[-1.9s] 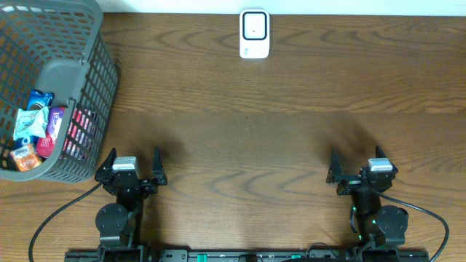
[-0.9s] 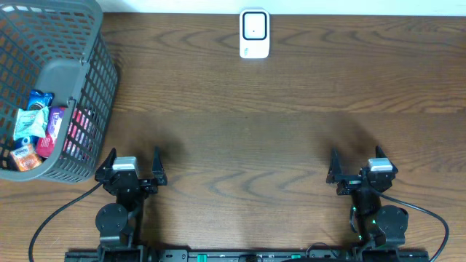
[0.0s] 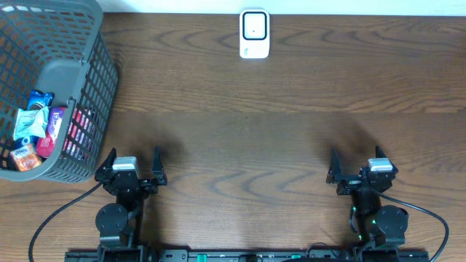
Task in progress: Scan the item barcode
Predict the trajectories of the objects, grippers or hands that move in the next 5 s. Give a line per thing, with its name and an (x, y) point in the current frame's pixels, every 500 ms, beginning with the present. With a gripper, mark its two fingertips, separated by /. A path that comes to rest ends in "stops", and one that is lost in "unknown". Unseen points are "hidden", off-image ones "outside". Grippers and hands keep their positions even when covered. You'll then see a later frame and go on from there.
robot's left gripper: (118, 150)/(156, 148) (119, 149)/(157, 148) (161, 149)/(193, 166) (145, 134)/(182, 154) (148, 116)/(181, 118) (121, 108)/(164, 110) (99, 108)/(145, 103) (61, 91)/(110, 77) (11, 59)/(60, 38) outside/(43, 44) outside/(43, 44)

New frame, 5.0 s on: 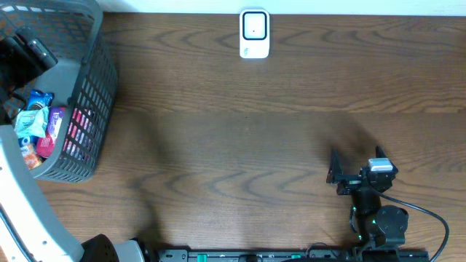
red and purple packet: (64, 133) (64, 133) (64, 133) (64, 133) (64, 133) (64, 133) (62, 131) (51, 121) (40, 110) (40, 94) (108, 63)
teal packet: (31, 123) (31, 123) (31, 123) (31, 123) (31, 123) hidden (33, 123) (43, 126) (53, 128) (61, 130) (61, 130)
robot's left gripper: outside/(43, 44) outside/(34, 32) outside/(10, 32) (7, 108)/(42, 81) (27, 124)/(56, 97) (43, 138)/(67, 111) (61, 129)/(79, 104) (69, 132)/(80, 119) (60, 112)/(62, 109) (9, 84)/(11, 80) (123, 62)/(126, 61)

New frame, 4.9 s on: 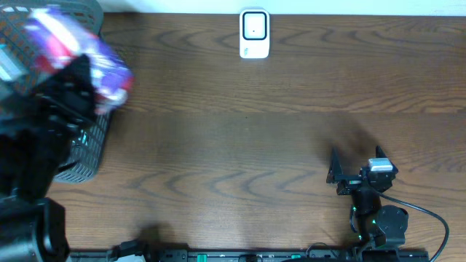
red and purple packet: (79, 62) (224, 70) (267, 109) (280, 117) stops
robot's left gripper: (93, 61)/(96, 59) (226, 70)/(229, 70) (272, 104)/(275, 104) (262, 102)/(283, 102) (113, 69)/(135, 55) (41, 96)/(61, 74) (44, 87)/(63, 67) (17, 89)/(35, 68) (30, 117)/(44, 97) (39, 132)/(52, 113) (61, 136)/(74, 120)

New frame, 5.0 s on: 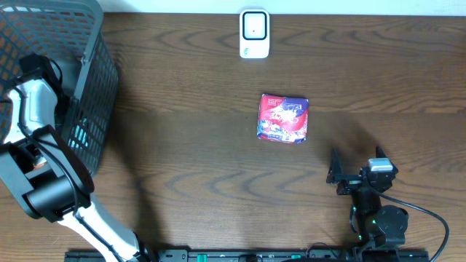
teal packet: (61, 130) (61, 130) (54, 122) (34, 100) (66, 70) (164, 71) (197, 88) (230, 106) (249, 116) stops
robot's left gripper: (61, 136)/(74, 120) (61, 139)/(73, 124) (64, 133)/(65, 132) (6, 86)/(8, 84) (51, 63)/(53, 61) (193, 77)/(196, 77) (238, 98)/(241, 99) (245, 109)/(247, 109) (245, 110)/(258, 111) (229, 96)/(252, 101) (93, 49)/(122, 38)

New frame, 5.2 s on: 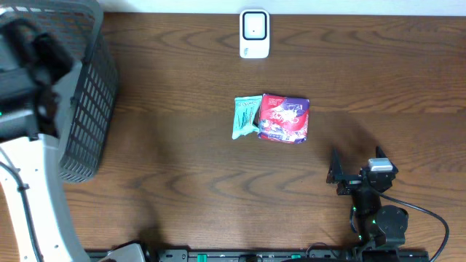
robot's left gripper: (19, 67)/(46, 48) (3, 124)/(24, 103) (17, 149)/(37, 132) (28, 157)/(46, 141) (28, 153)/(47, 138) (30, 155)/(48, 140) (27, 158)/(45, 142) (28, 157)/(46, 142) (36, 156)/(43, 150) (31, 162)/(49, 148) (26, 164)/(49, 146)

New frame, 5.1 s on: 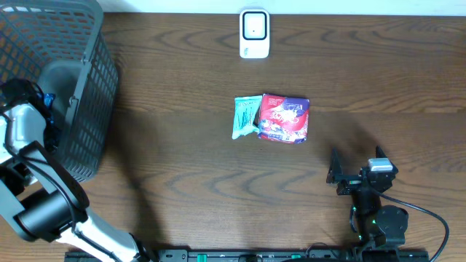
small orange packet: hidden hidden hidden (16, 79) hidden hidden hidden hidden (225, 112) stops
robot's left gripper: (27, 165)/(50, 147) (30, 167)/(32, 165) (17, 131)/(20, 128) (28, 84)/(31, 81) (81, 68)/(85, 67) (195, 81)/(199, 81) (205, 106)/(209, 106) (213, 114)/(233, 117) (183, 74)/(210, 73) outside/(20, 52) (12, 104)/(40, 93)

